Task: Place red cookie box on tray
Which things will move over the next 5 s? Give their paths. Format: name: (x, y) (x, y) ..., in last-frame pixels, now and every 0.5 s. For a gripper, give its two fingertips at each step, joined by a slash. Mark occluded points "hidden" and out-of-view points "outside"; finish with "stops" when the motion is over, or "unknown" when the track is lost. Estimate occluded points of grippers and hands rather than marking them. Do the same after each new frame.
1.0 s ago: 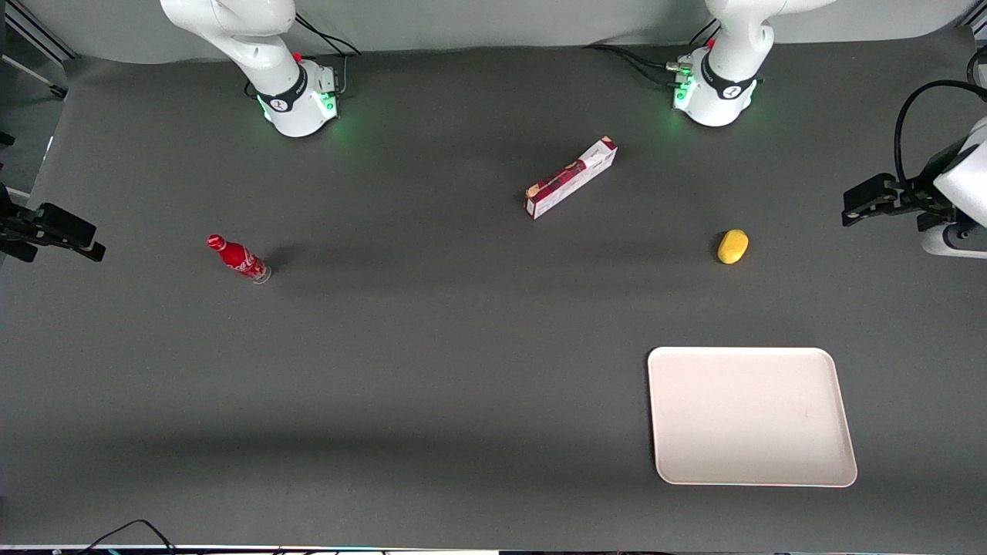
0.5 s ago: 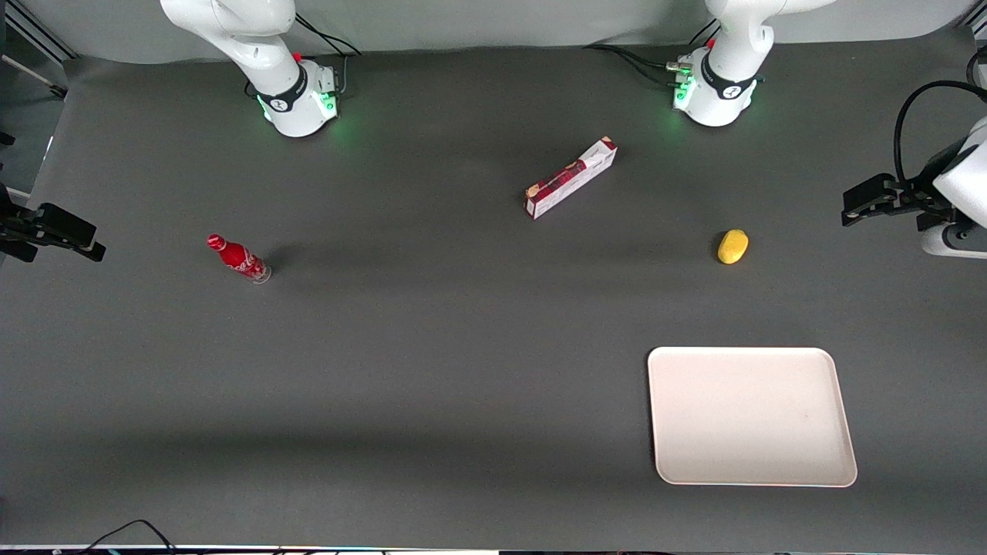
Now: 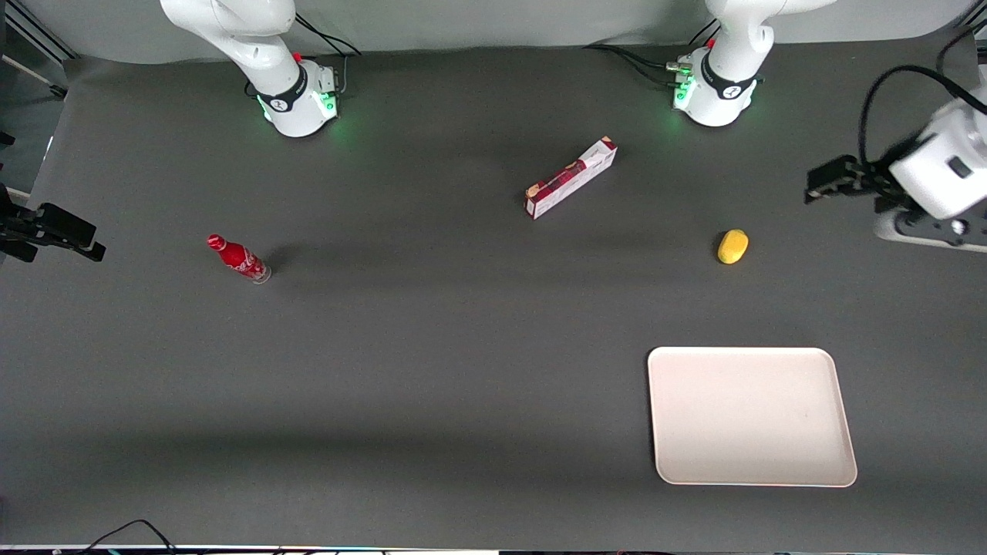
red cookie box: (571, 177) (571, 177) (571, 177) (571, 177) (571, 177) (570, 178) (570, 178) (569, 182) (573, 197) (618, 211) (761, 232)
gripper: (808, 199)/(872, 207) (649, 126)/(707, 142) (543, 144)/(585, 160) (541, 154)/(578, 171) (550, 162)/(584, 181) (553, 170)/(586, 188) (551, 173)/(583, 187) (559, 180)/(566, 182) (561, 194)/(563, 194) (603, 210)/(606, 210) (775, 241)/(779, 240)

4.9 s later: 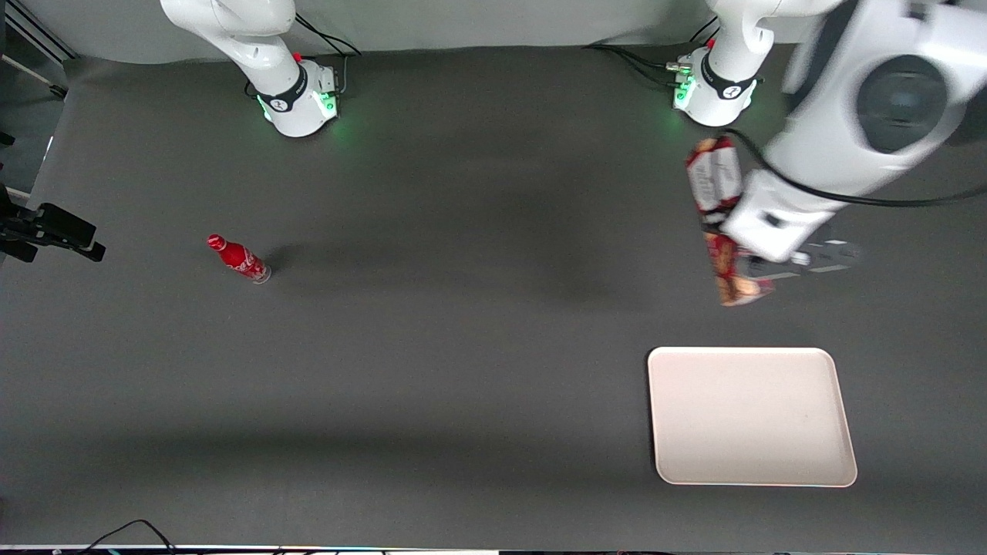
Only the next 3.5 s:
red cookie box: (731, 220) (842, 265) (836, 325) (832, 367) (835, 395) (839, 407) stops
gripper: (722, 231)/(726, 230) (846, 277)/(849, 277) (839, 347)/(842, 347) (828, 375)/(831, 376) (833, 403)/(836, 403) (834, 417)/(851, 418) (840, 382)/(891, 386) (876, 268)/(936, 273)

